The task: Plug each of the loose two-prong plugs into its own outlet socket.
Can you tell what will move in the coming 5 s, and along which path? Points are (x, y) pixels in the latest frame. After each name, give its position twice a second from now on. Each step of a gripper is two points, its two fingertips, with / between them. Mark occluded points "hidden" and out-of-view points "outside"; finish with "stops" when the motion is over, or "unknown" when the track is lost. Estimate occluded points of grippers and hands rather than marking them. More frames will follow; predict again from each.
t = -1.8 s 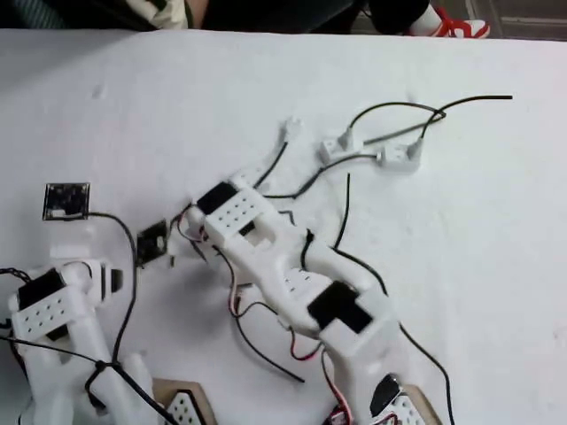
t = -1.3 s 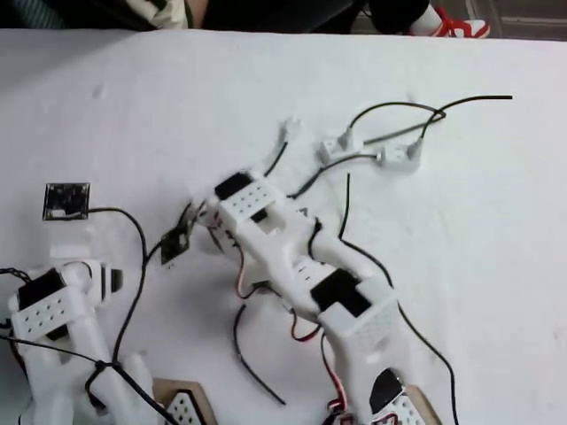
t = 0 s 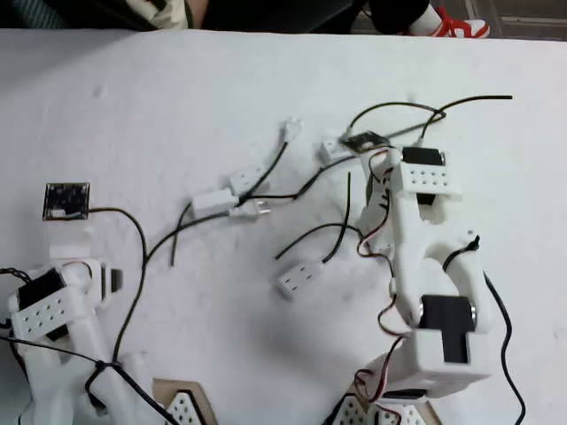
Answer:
white two-prong plug with black cord: (377, 245) (377, 246) (378, 246) (379, 247) (373, 239) (346, 256) (342, 262) (335, 267) (309, 261) (283, 256) (289, 252)
white outlet socket with black cord: (299, 277) (299, 277) (299, 277) (299, 277) (299, 277) (297, 279) (291, 286) (291, 286) hidden hidden hidden
left gripper: (99, 280)/(110, 280) (99, 280)/(110, 280) (99, 280)/(110, 280) (99, 280)/(110, 280) (99, 280)/(110, 280) (99, 280)/(110, 280) (99, 280)/(110, 280) (99, 280)/(110, 280) (99, 280)/(110, 280) (99, 280)/(110, 280) (102, 262)/(113, 262)
right gripper: (371, 251)/(384, 243) (372, 250)/(385, 244) (372, 250)/(386, 245) (373, 250)/(387, 246) (367, 243)/(381, 238) (342, 259)/(355, 252) (338, 265)/(351, 259) (329, 269)/(342, 263) (302, 261)/(315, 255) (275, 252)/(289, 246) (279, 249)/(294, 242)

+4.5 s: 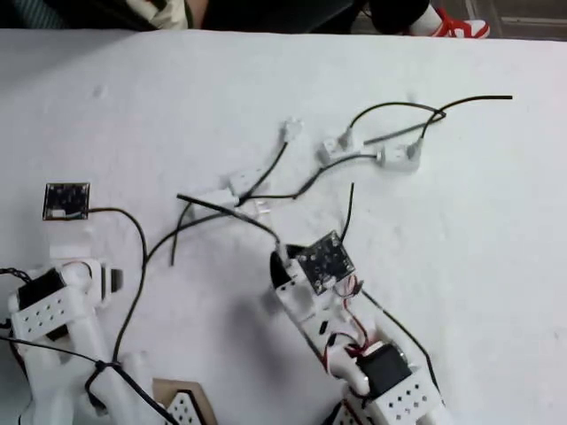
white two-prong plug with black cord: (283, 256) (289, 252) (302, 238) (317, 237) (277, 271) (273, 277) (281, 275) (290, 272) hidden hidden hidden
left gripper: (99, 280)/(110, 280) (102, 262)/(113, 262) (106, 241)/(117, 241) (130, 197)/(140, 197) (211, 239)/(220, 241) (206, 243)/(214, 245) (176, 232)/(184, 234) (146, 222)/(154, 223) (128, 248)/(137, 248) (117, 276)/(127, 276) (117, 276)/(127, 276)
right gripper: (275, 252)/(289, 246) (279, 249)/(294, 242) (291, 233)/(307, 227) (307, 234)/(327, 230) (265, 273)/(286, 264) (259, 279)/(279, 269) (265, 276)/(285, 264) (272, 272)/(291, 260) (276, 272)/(292, 262) (281, 274)/(294, 266) (285, 280)/(298, 272)

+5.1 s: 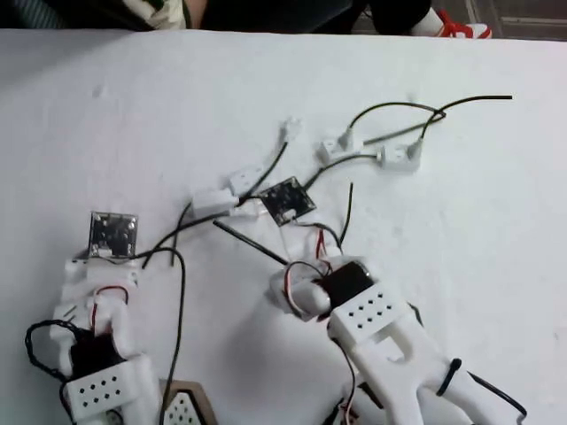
white two-prong plug with black cord: hidden hidden hidden hidden hidden hidden hidden hidden hidden (338, 185) (333, 197)
right gripper: (285, 282)/(299, 274) (281, 290)/(294, 281) (277, 297)/(291, 287) (277, 299)/(290, 289) (273, 297)/(285, 286) (273, 297)/(285, 286) (273, 297)/(285, 286) (295, 248)/(308, 239) (320, 204)/(336, 196) (330, 191)/(351, 182) (272, 212)/(293, 197)

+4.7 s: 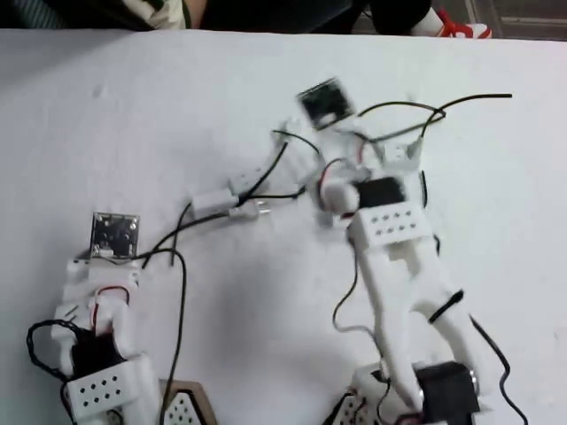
white two-prong plug with black cord: (248, 210) hidden hidden (239, 195) (250, 193) hidden hidden hidden hidden (247, 256) hidden
left gripper: (117, 276)/(127, 276) (117, 276)/(127, 276) (117, 276)/(127, 276) (117, 276)/(127, 276) (121, 273)/(131, 274) (154, 261)/(163, 263) (193, 247)/(201, 250) (232, 232)/(239, 237) (215, 225)/(222, 229) (200, 215)/(208, 219) (244, 248)/(250, 252)
right gripper: (321, 193)/(346, 183) (240, 225)/(257, 206) (241, 219)/(253, 203) (237, 204)/(248, 192) (246, 200)/(257, 189) (245, 217)/(257, 206) (241, 239)/(253, 228) (237, 260)/(249, 250) (232, 254)/(244, 243) (241, 266)/(253, 253) (232, 288)/(247, 276)

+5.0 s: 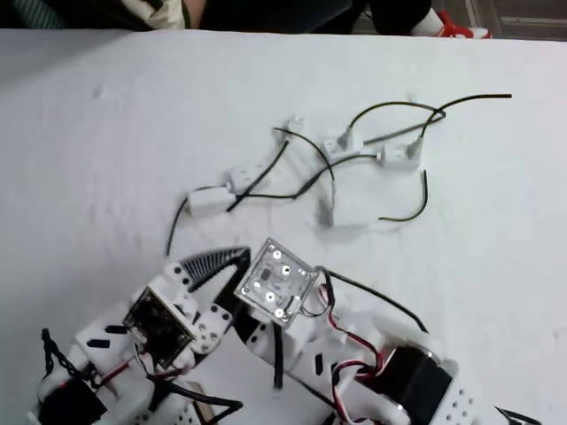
white outlet socket with black cord: (211, 201) (211, 201) (211, 201) (211, 201) (212, 203) (212, 204) (219, 229) (220, 229) (220, 229) (220, 229) hidden
left gripper: (244, 248)/(250, 252) (216, 231)/(227, 235) (189, 214)/(205, 218) (168, 201)/(188, 204) (175, 201)/(191, 204) (182, 202)/(194, 203) (193, 221)/(202, 225) (179, 240)/(189, 245) (107, 242)/(118, 243) (93, 268)/(104, 269) (91, 275)/(102, 276)
right gripper: (232, 288)/(247, 276) (259, 275)/(274, 266) (285, 262)/(301, 255) (309, 251)/(325, 245) (321, 246)/(337, 241) (333, 241)/(348, 236) (335, 240)/(351, 236) (331, 240)/(347, 235) (300, 239)/(316, 232) (225, 232)/(237, 222) (204, 230)/(216, 219)

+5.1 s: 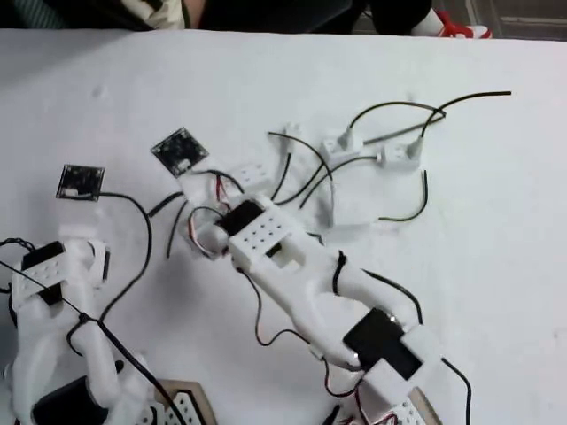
white outlet socket with black cord: hidden hidden hidden hidden hidden hidden hidden hidden hidden (324, 180) (382, 154)
white two-prong plug with black cord: (292, 136) (292, 136) (294, 136) (295, 136) (295, 136) (297, 137) (297, 137) hidden hidden hidden (311, 135)
right gripper: (203, 229)/(214, 219) (204, 231)/(216, 221) (208, 231)/(220, 220) (208, 231)/(220, 221) (207, 233)/(219, 223) (212, 236)/(223, 225) (210, 231)/(222, 220) (228, 202)/(240, 193) (259, 161)/(273, 153) (326, 132)/(342, 125) (399, 127)/(415, 120)

